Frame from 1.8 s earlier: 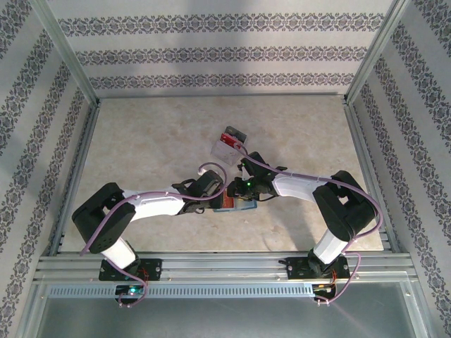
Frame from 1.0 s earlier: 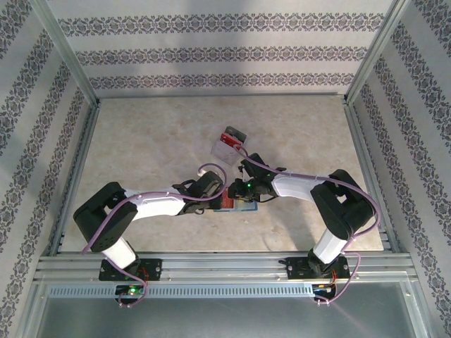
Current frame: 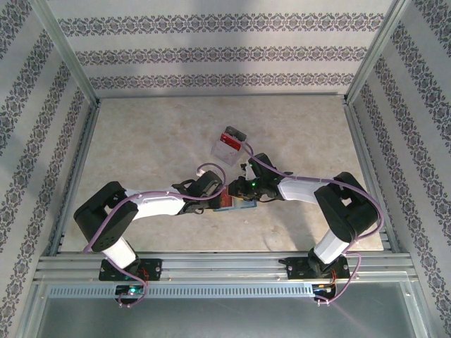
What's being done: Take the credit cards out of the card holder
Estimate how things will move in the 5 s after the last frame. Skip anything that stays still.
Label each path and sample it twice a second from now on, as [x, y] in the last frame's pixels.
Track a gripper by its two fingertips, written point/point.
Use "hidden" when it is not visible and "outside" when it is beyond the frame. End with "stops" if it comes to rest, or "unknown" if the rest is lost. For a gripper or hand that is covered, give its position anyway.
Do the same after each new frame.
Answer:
red credit card: [225, 196] [224, 196] [225, 196] [225, 195] [227, 194] [232, 194] [239, 190] [239, 179] [238, 162] [238, 144] [236, 138]
robot's left gripper: [219, 198]/[220, 198] [219, 198]/[220, 198] [219, 198]/[220, 198] [219, 198]/[220, 198] [219, 198]/[220, 198] [219, 197]/[220, 197] [210, 196]/[220, 196] [197, 184]/[219, 183] [183, 181]/[205, 178] stops
robot's right gripper: [227, 194]/[231, 195] [226, 194]/[230, 195] [224, 193]/[228, 195] [228, 192]/[230, 193] [232, 191]/[232, 191] [236, 191]/[236, 191] [243, 188]/[244, 188] [242, 182]/[243, 182] [241, 156]/[241, 156] [239, 140]/[240, 140] [237, 134]/[237, 134]

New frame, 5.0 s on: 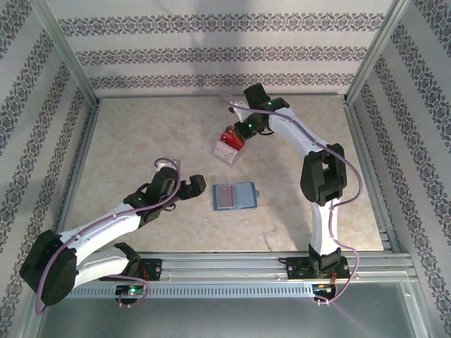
robot's left gripper: [182, 184]/[203, 179] [182, 185]/[203, 180] [183, 186]/[203, 180] [184, 188]/[204, 182] [184, 188]/[204, 182] [181, 188]/[200, 180] [174, 185]/[193, 176] stops
robot's right gripper: [237, 134]/[237, 134] [234, 132]/[234, 132] [233, 134]/[233, 134] [232, 137]/[233, 136] [232, 137]/[235, 134] [233, 152]/[240, 149] [224, 190]/[234, 186] [219, 199]/[232, 194] [217, 200]/[231, 195] [218, 200]/[231, 196] [223, 199]/[232, 196]

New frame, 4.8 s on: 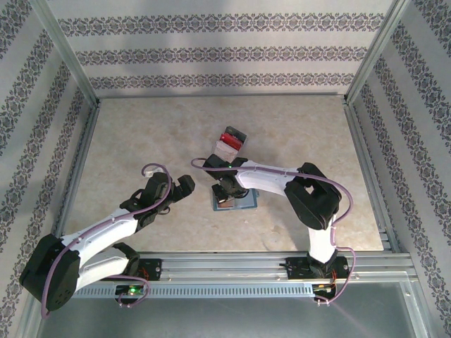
robot's left gripper: [172, 190]/[191, 180] [176, 183]/[196, 175] [185, 186]/[206, 180] [200, 184]/[217, 182] [213, 190]/[224, 190] [209, 197]/[218, 196] [211, 197]/[217, 196] [213, 196]/[216, 196] [216, 194]/[218, 194] stops
robot's right gripper: [220, 199]/[230, 196] [228, 197]/[237, 194] [241, 195]/[250, 193] [250, 196]/[259, 194] [257, 189]/[267, 188] [243, 190]/[252, 189] [230, 197]/[238, 196] [229, 195]/[236, 194] [228, 193]/[234, 193] stops

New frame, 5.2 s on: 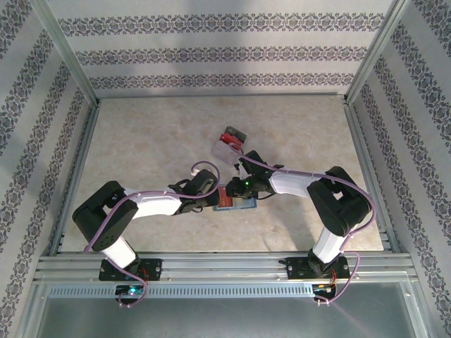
robot's left gripper: [217, 195]/[219, 195] [217, 195]/[219, 195] [217, 195]/[219, 195] [218, 195]/[220, 195] [218, 196]/[220, 195] [218, 196]/[220, 195] [217, 195]/[224, 194] [217, 195]/[224, 194] [217, 195]/[224, 194] [216, 195]/[223, 194] [222, 190]/[227, 189]

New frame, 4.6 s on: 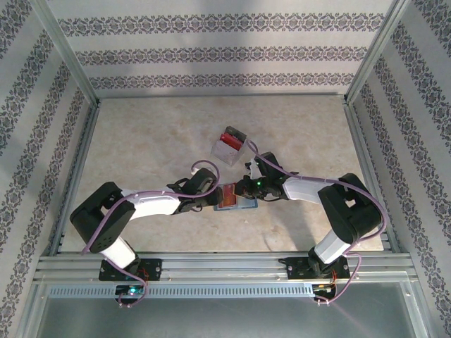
red credit card: [228, 195] [230, 195] [233, 195] [236, 194] [241, 193] [244, 189] [241, 176] [237, 156] [234, 140] stops
robot's left gripper: [215, 195]/[222, 194] [224, 191]/[228, 190] [227, 191]/[229, 191] [227, 192]/[229, 191] [221, 190]/[225, 190] [217, 189]/[226, 189] [206, 183]/[229, 183] [198, 183]/[221, 182] [190, 183]/[213, 181] [185, 184]/[209, 181] [184, 185]/[207, 181]
robot's right gripper: [233, 192]/[234, 193] [233, 193]/[235, 193] [235, 191]/[237, 192] [239, 191]/[240, 191] [244, 192]/[245, 192] [246, 187]/[246, 187] [244, 176]/[244, 176] [238, 153]/[239, 153] [233, 134]/[233, 134] stops

